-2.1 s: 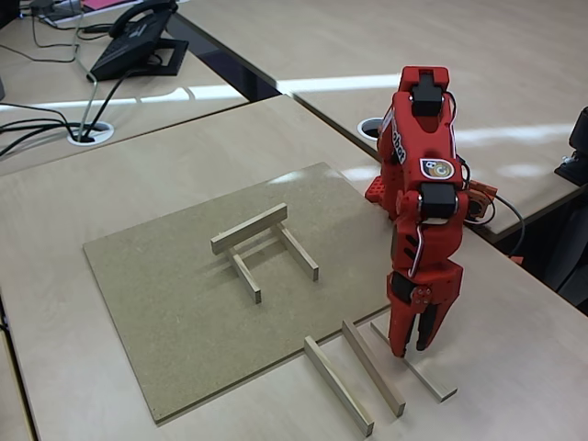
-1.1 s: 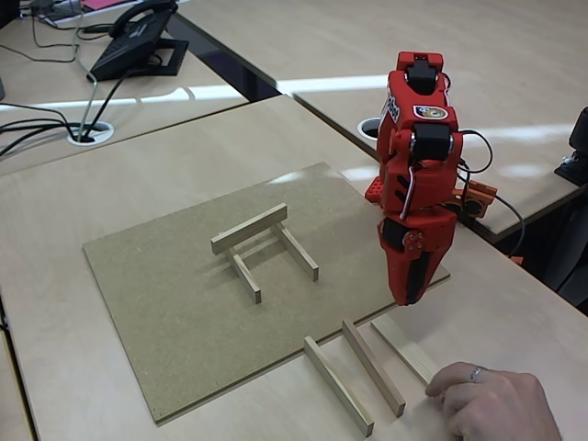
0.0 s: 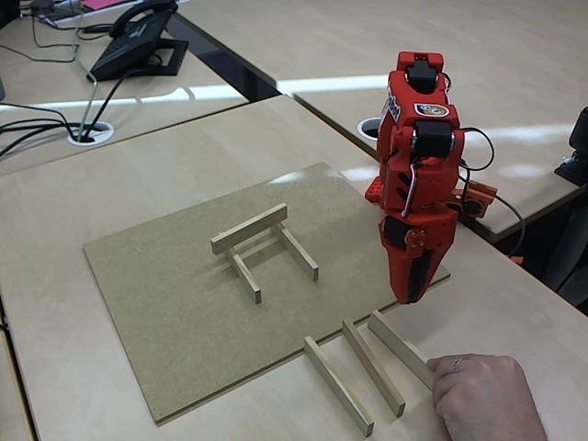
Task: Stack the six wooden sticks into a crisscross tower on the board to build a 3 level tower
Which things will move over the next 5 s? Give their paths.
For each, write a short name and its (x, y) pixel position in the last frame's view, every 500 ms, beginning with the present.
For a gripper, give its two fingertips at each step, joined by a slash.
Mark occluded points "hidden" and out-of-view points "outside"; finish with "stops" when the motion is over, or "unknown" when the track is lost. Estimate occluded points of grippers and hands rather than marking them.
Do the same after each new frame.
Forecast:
light wooden stick: (412, 354) (417, 347) (417, 345) (417, 345) (417, 345) (417, 345) (418, 343) (419, 341) (413, 336) (378, 302) (311, 268)
gripper: (411, 302)/(411, 302) (408, 302)/(408, 302) (407, 303)/(407, 303) (417, 303)/(417, 303) (431, 301)/(417, 303) (428, 320)/(405, 323) (429, 337)/(407, 341) (429, 344)/(411, 347) (419, 344)/(418, 344) (381, 306)/(380, 306) (315, 274)/(314, 273)

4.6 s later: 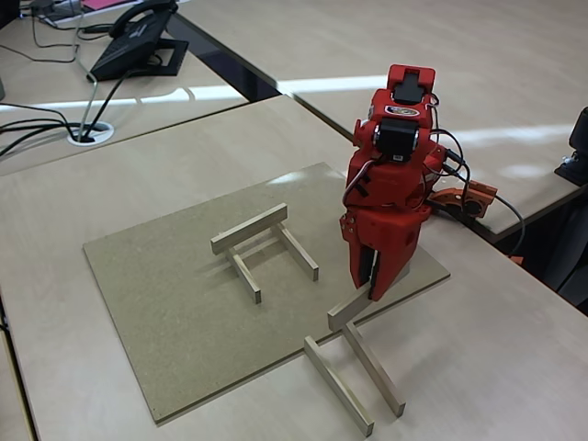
light wooden stick: (370, 294) (297, 262) (290, 263) (284, 263) (279, 263) (275, 263) stops
gripper: (372, 300)/(371, 299) (297, 269)/(296, 268) (275, 269)/(274, 268) (280, 274)/(280, 274) (275, 270)/(272, 266) (270, 276)/(258, 266) (261, 278)/(242, 265) (258, 276)/(236, 265) (342, 294)/(324, 295) (378, 315)/(356, 322) (384, 334)/(362, 341)

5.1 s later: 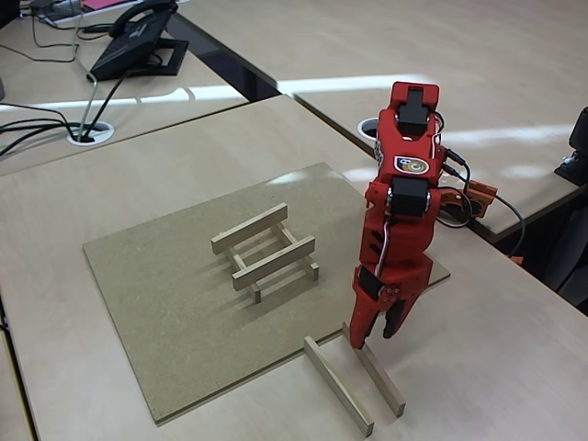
brownish wooden stick: (373, 367) (373, 367) (373, 367) (377, 363) (365, 321) (284, 246) (246, 224) (237, 235) (243, 241) (244, 245) (243, 246)
gripper: (385, 338)/(363, 345) (382, 353)/(362, 360) (381, 364)/(365, 370) (381, 370)/(380, 370) (371, 328)/(370, 328) (288, 247)/(287, 247) (249, 229)/(248, 229) (246, 241)/(245, 241) (247, 243)/(246, 243) (249, 249)/(248, 249) (250, 251)/(238, 254)

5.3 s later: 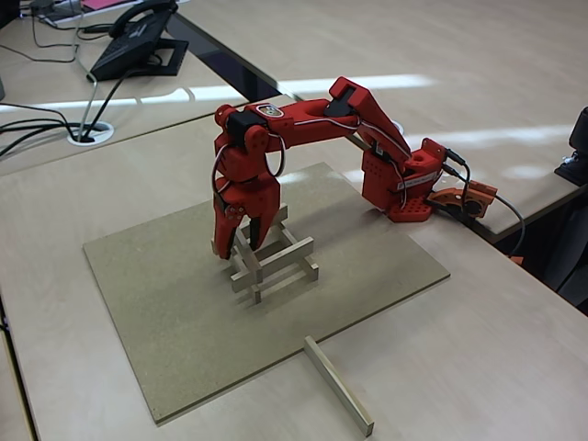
light wooden stick: (338, 386) (338, 386) (338, 386) (338, 386) (338, 386) (338, 386) (338, 385) (340, 371) (327, 318) (304, 246) (296, 226)
gripper: (253, 250)/(234, 255) (258, 246)/(232, 252) (266, 231)/(241, 234) (322, 301)/(297, 304) (340, 350)/(317, 355) (343, 373)/(320, 378) (345, 382)/(323, 387) (346, 381)/(344, 381) (337, 311)/(336, 311) (304, 235)/(303, 235) (299, 216)/(298, 217)

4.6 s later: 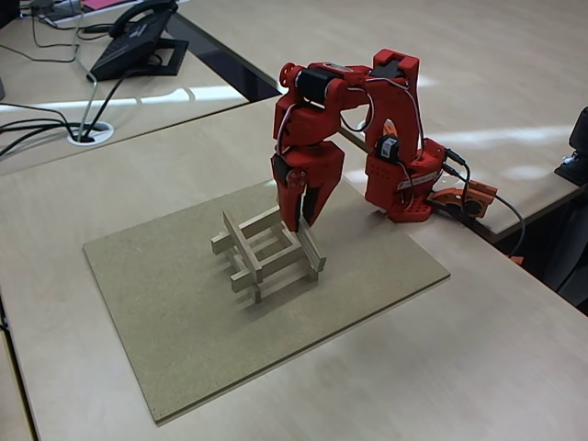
gripper: (302, 228)/(301, 228) (300, 218)/(299, 218) (293, 221)/(292, 221) (292, 227)/(291, 227) (294, 230)/(285, 232) (298, 227)/(276, 232) (301, 210)/(279, 212) (306, 207)/(306, 207) (288, 186)/(288, 186) (284, 168)/(284, 168) (280, 153)/(280, 153)

